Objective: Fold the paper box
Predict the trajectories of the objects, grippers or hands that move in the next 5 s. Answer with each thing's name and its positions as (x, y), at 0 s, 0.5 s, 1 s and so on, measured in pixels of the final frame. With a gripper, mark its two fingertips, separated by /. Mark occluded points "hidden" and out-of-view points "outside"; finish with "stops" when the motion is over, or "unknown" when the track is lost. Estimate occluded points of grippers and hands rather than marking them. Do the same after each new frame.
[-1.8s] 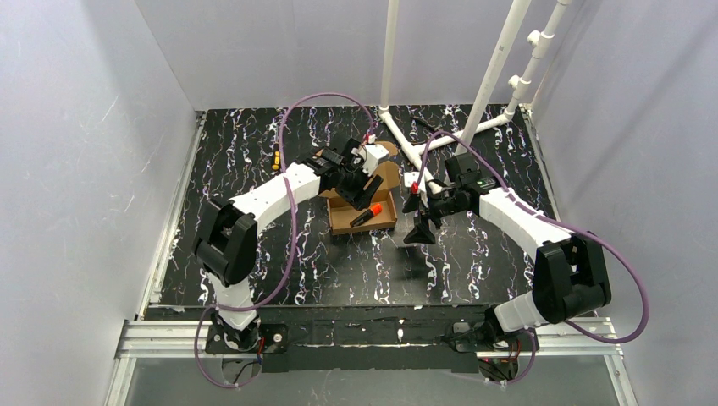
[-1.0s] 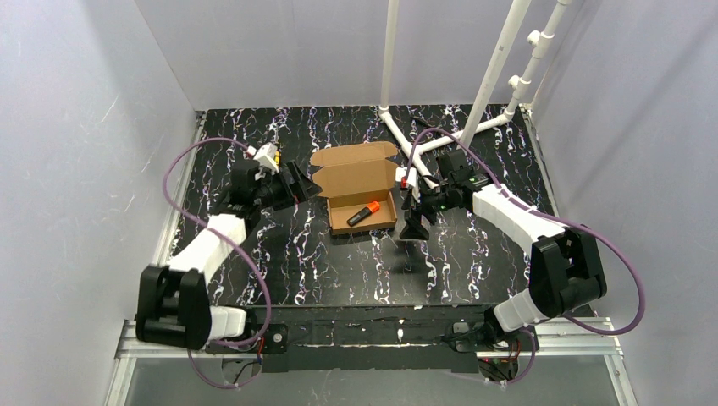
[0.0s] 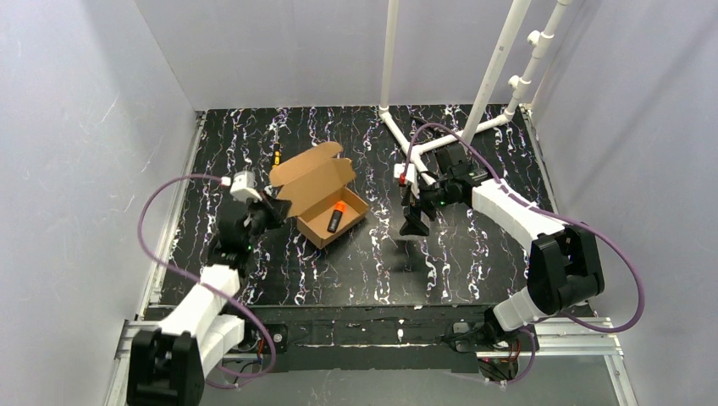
brown cardboard box: (320, 195) (304, 209) stops
black highlighter with orange cap: (337, 218) (328, 226) (326, 228) (326, 228) (326, 228) (326, 228) (326, 228) (326, 228) hidden (326, 230) (326, 229)
yellow highlighter: hidden (341, 169) (340, 171) (340, 172) (340, 175) (340, 185) (340, 195) (318, 228) (311, 237) hidden (315, 227)
robot's left gripper: (288, 201)/(289, 200) (271, 222)/(272, 221) (253, 241)/(277, 223) (244, 235)/(270, 217) (245, 236)/(271, 219) (273, 238)/(295, 224) (272, 242)/(293, 226) (259, 248)/(281, 229) (253, 254)/(275, 232) (253, 254)/(275, 232) (263, 234)/(284, 218)
robot's right gripper: (400, 232)/(402, 205) (379, 199)/(389, 177) (342, 170)/(368, 165) (334, 167)/(357, 167) (345, 174)/(352, 173) (372, 183)/(378, 180) (362, 198)/(363, 192) (320, 242)/(316, 236) (318, 237)/(314, 231) (317, 229)/(308, 208) (368, 246)/(366, 219)

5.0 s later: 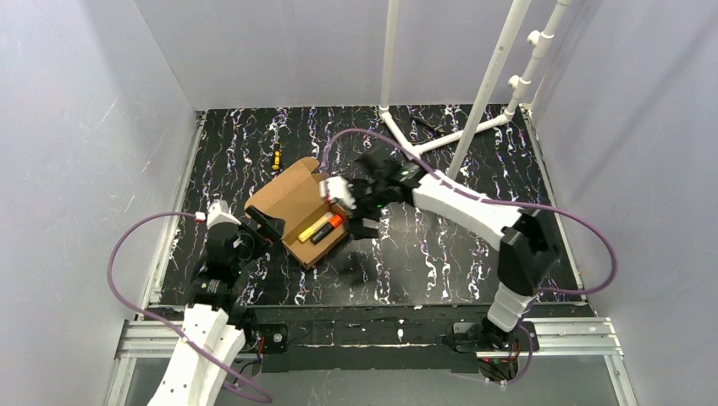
brown cardboard box: (302, 211) (302, 211) (333, 189) (341, 206) (344, 223) (342, 223) (346, 225) (349, 226) (355, 220) (362, 221) (366, 229)
black highlighter with orange cap: (326, 229) (326, 229) (351, 210) (350, 231) (347, 252) (344, 253) (346, 257) (348, 260) (357, 251) (371, 249) (379, 252)
yellow highlighter: (315, 227) (315, 227) (341, 206) (345, 223) (347, 240) (344, 240) (347, 244) (350, 246) (357, 238) (367, 236) (373, 240)
robot's left gripper: (260, 238)/(282, 219) (274, 221)/(277, 219) (305, 187)/(306, 187) (316, 190)/(317, 190) (319, 199)/(320, 199) (316, 199)/(317, 200) (321, 202)/(322, 203) (316, 198)/(324, 202) (283, 216)/(301, 212) (303, 218)/(314, 216) (321, 221)/(330, 223)
robot's right gripper: (353, 239)/(350, 209) (370, 250)/(369, 225) (382, 233)/(385, 208) (371, 185)/(375, 158) (356, 188)/(357, 168) (356, 187)/(364, 168) (352, 192)/(356, 175) (353, 205)/(353, 205) (356, 196)/(356, 196) (362, 203)/(362, 203) (365, 209)/(365, 209)

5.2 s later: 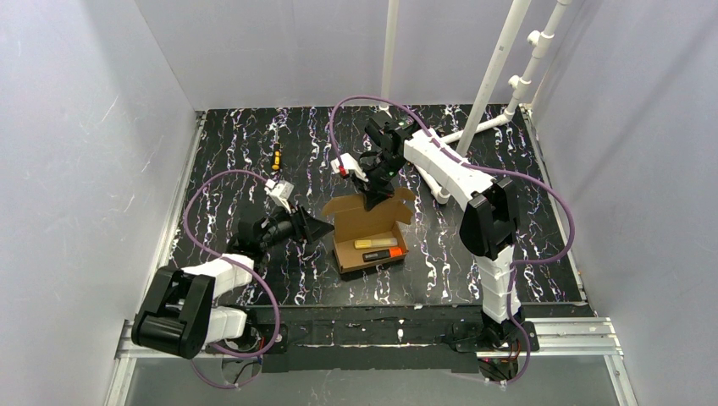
robot's left gripper: (325, 222)/(333, 225) (330, 220)/(338, 225) (338, 221)/(343, 226) (345, 225)/(345, 226) (342, 221)/(342, 221) stops
robot's right gripper: (365, 210)/(365, 210) (365, 211)/(365, 211) (364, 213)/(364, 213) (365, 212)/(365, 212) (365, 215)/(360, 195) (408, 206)/(409, 204) (406, 191)/(406, 191) (383, 205)/(383, 205) (382, 209)/(382, 208) (385, 207)/(387, 203) (384, 210)/(387, 196)

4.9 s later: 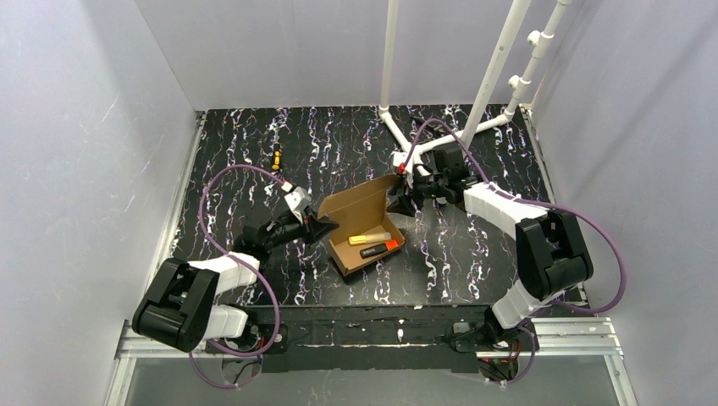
brown cardboard box: (361, 224) (358, 217) (353, 212) (343, 203) (344, 208) (344, 212) (344, 213) (344, 213) (347, 211) (356, 211) (363, 208)
black highlighter with orange cap: (378, 248) (374, 241) (369, 238) (356, 229) (357, 234) (359, 239) (358, 237) (357, 236) (360, 239) (364, 236) (370, 226)
yellow highlighter: (369, 238) (366, 230) (362, 231) (351, 220) (353, 225) (355, 230) (353, 229) (352, 227) (357, 230) (361, 229) (368, 218)
robot's left gripper: (339, 222)/(340, 224) (336, 214)/(337, 215) (329, 204)/(330, 205) (322, 200)/(322, 201) (323, 204)/(323, 205) (323, 203)/(323, 204) (323, 202)/(323, 204) (323, 201)/(323, 202) (328, 201)/(328, 202) (328, 194)/(332, 200) (309, 197)/(322, 203)
robot's right gripper: (386, 209)/(389, 194) (387, 205)/(387, 185) (394, 209)/(393, 188) (394, 198)/(394, 172) (386, 191)/(380, 165) (373, 200)/(366, 178) (366, 193)/(364, 187) (368, 195)/(367, 192) (371, 192)/(366, 172) (356, 194)/(355, 189) (363, 192)/(363, 192)

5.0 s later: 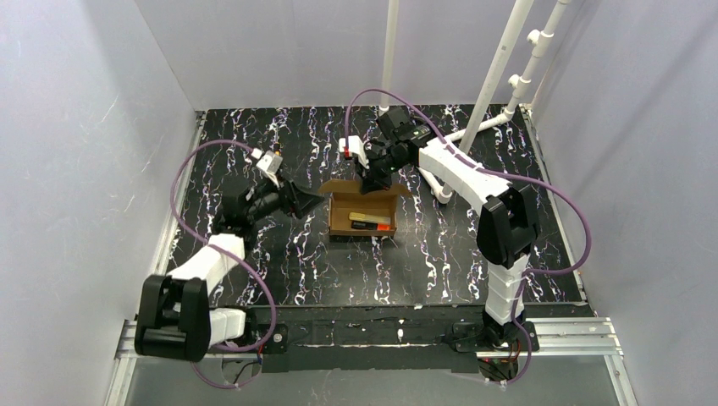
brown cardboard box: (363, 207) (366, 213) (367, 213) (367, 213) (367, 213) (367, 216) (367, 214) (367, 217) (367, 222) (355, 229) (355, 229)
robot's left gripper: (312, 189)/(324, 197) (302, 223)/(313, 217) (302, 229)/(311, 218) (293, 213)/(303, 200) (291, 222)/(300, 206) (291, 220)/(306, 206) (313, 210)/(334, 202) (329, 217)/(344, 211) (326, 229)/(334, 222) (317, 236)/(324, 228) (318, 239)/(326, 230)
robot's right gripper: (361, 192)/(361, 192) (363, 200)/(363, 197) (364, 227)/(364, 207) (365, 225)/(362, 206) (371, 204)/(371, 203) (374, 237)/(374, 235) (386, 227)/(386, 214) (392, 221)/(393, 209) (386, 217)/(392, 203) (378, 207)/(392, 198) (378, 208)/(384, 206)

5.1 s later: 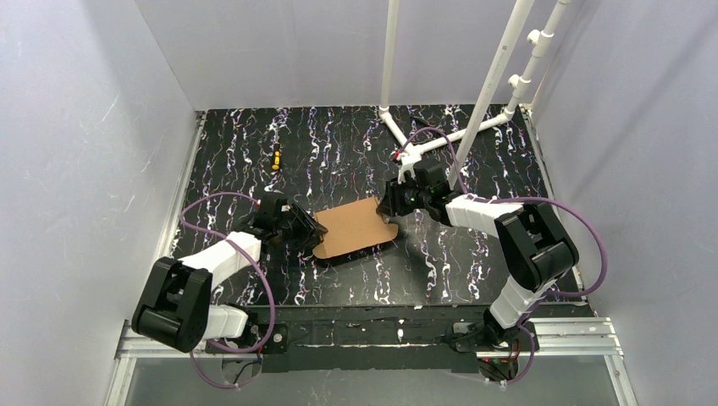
brown cardboard box: (355, 229) (357, 231) (359, 232) (360, 227) (360, 226) (359, 227) (354, 222) stops
robot's left gripper: (318, 238)/(326, 229) (315, 242)/(329, 227) (314, 249)/(329, 232) (322, 242)/(335, 224) (326, 240)/(334, 224) (329, 237)/(333, 226) (325, 235)/(327, 223) (330, 233)/(331, 219) (333, 231)/(333, 216) stops
robot's right gripper: (378, 209)/(385, 206) (379, 206)/(379, 206) (381, 205)/(381, 205) (385, 203)/(385, 203) (384, 204)/(384, 204) (379, 207)/(384, 206) (377, 214)/(385, 196) (387, 235)/(374, 205) (377, 232)/(363, 203) (373, 231)/(359, 204) (366, 227)/(356, 205)

